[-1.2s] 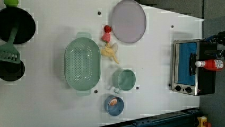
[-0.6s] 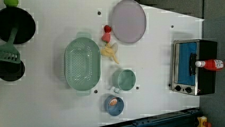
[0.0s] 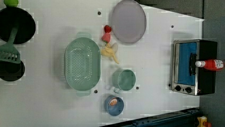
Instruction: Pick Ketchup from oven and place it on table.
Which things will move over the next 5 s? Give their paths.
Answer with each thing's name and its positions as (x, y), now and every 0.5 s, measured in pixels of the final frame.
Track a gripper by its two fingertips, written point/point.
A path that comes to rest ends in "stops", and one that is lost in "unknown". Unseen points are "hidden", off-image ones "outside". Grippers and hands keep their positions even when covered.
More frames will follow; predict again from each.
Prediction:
red ketchup bottle: (211, 65) (211, 65) (211, 65) (210, 66) (210, 66) (212, 63) (221, 58) (224, 54) (218, 53) (185, 63) (155, 72)
black two-finger gripper: outside outside outside (217, 59)/(215, 74) (214, 60)/(214, 73) (216, 58)/(216, 70) outside outside outside outside (151, 65)/(162, 74)

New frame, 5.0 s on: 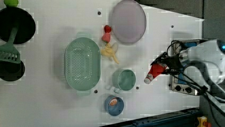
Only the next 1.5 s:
red ketchup bottle: (156, 71) (151, 72) (148, 68) (148, 68)
black two-finger gripper: (152, 64)/(162, 73) (150, 64)/(159, 73) (155, 55)/(163, 68) (195, 40)/(198, 58)

